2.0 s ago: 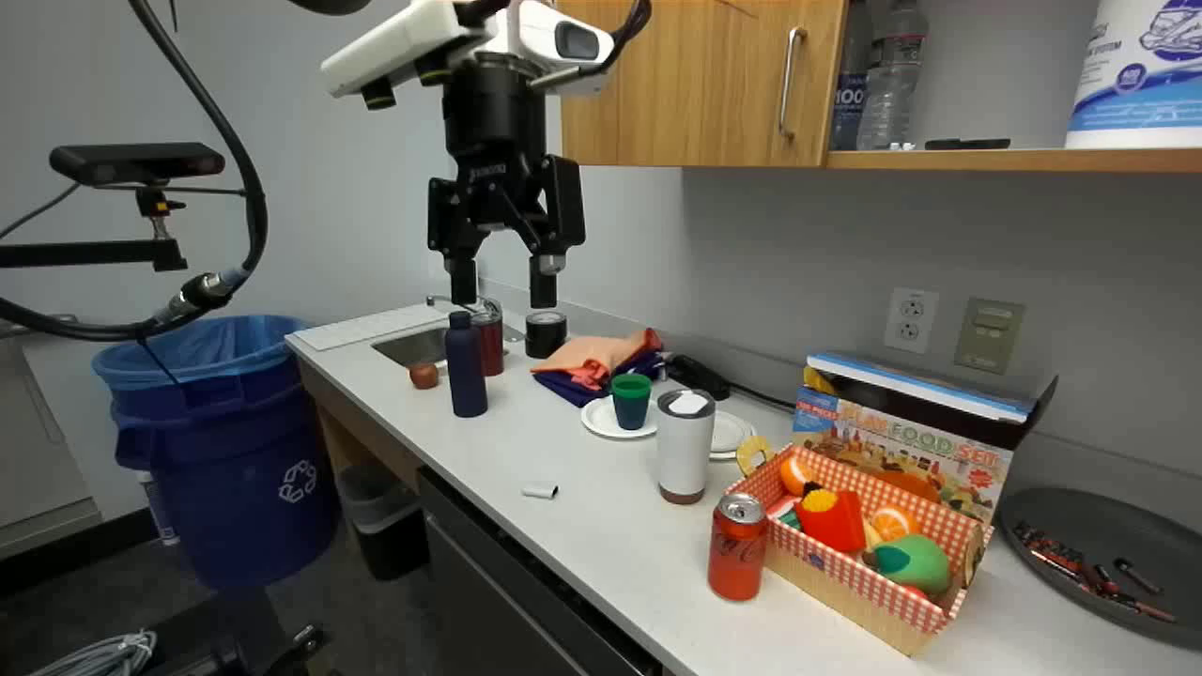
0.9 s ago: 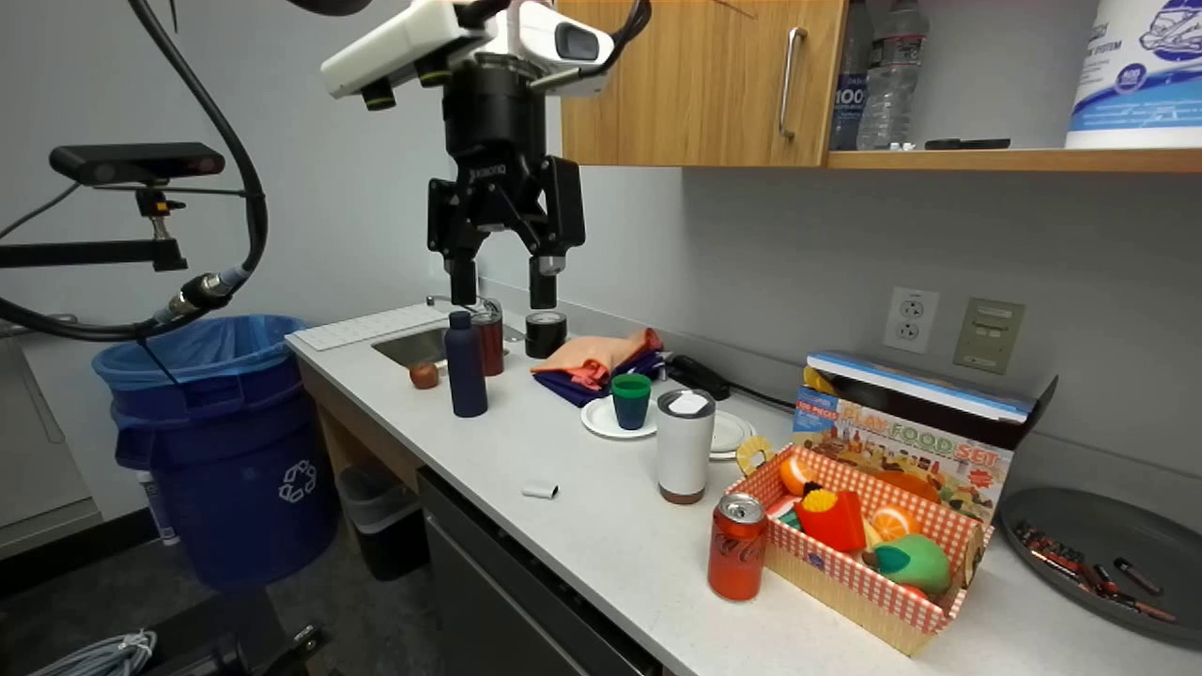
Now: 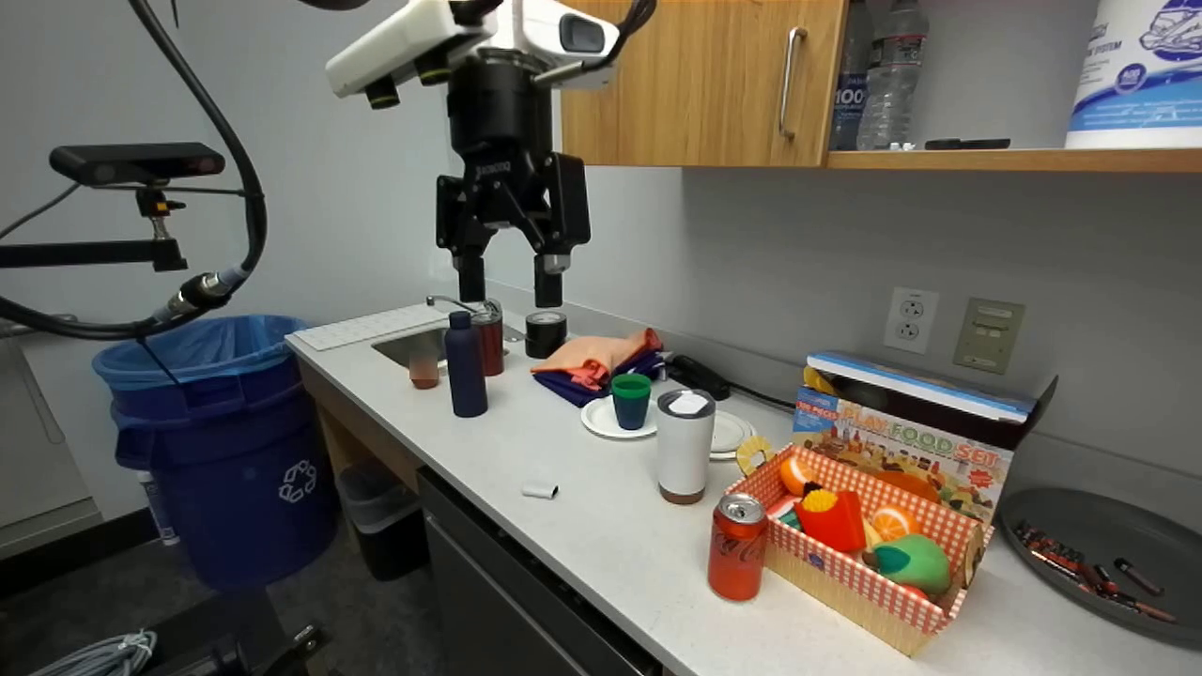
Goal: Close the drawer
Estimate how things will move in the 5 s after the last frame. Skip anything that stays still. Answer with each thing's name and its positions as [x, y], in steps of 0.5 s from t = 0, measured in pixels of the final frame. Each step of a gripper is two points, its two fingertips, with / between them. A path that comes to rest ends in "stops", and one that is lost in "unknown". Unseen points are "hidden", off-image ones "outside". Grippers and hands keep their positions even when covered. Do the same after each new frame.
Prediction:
black two-finger gripper: [471, 299]/[548, 304] [491, 277]/[545, 284] [535, 248]/[570, 254] [739, 164]/[776, 160] [944, 80]/[981, 66] outside outside outside outside outside outside

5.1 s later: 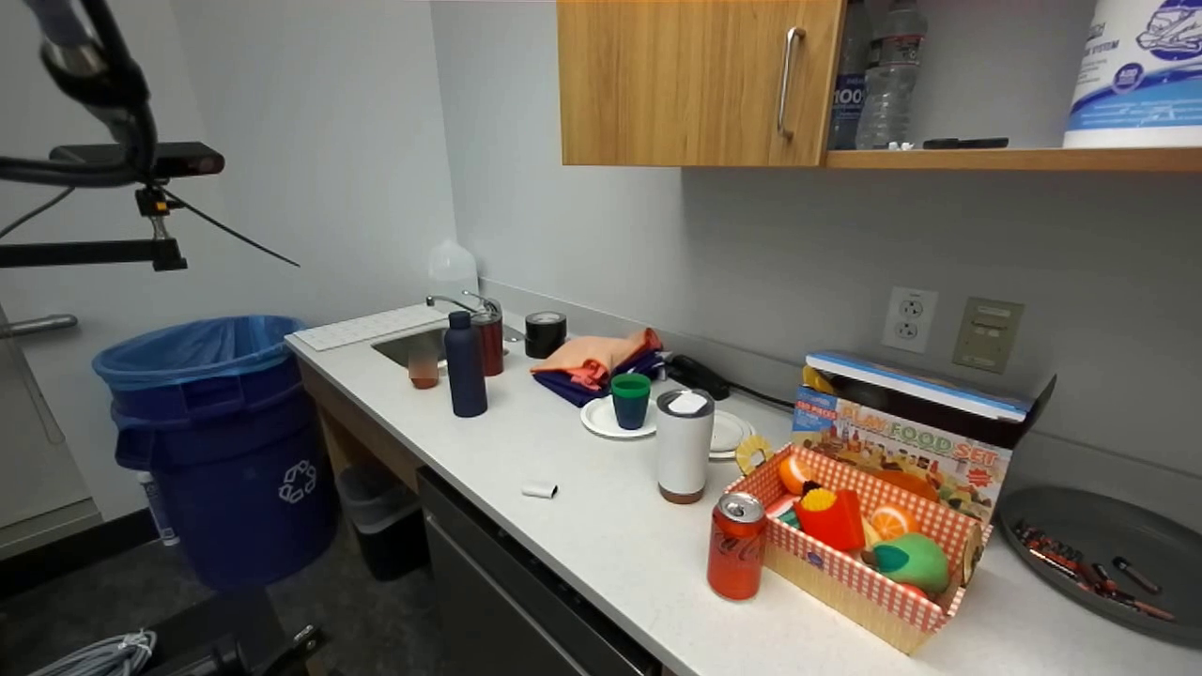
wooden cabinet door with metal handle: hidden hidden [1044, 94] [1004, 90] [997, 88] [997, 88] [994, 87] [1003, 86] [1014, 84] stops

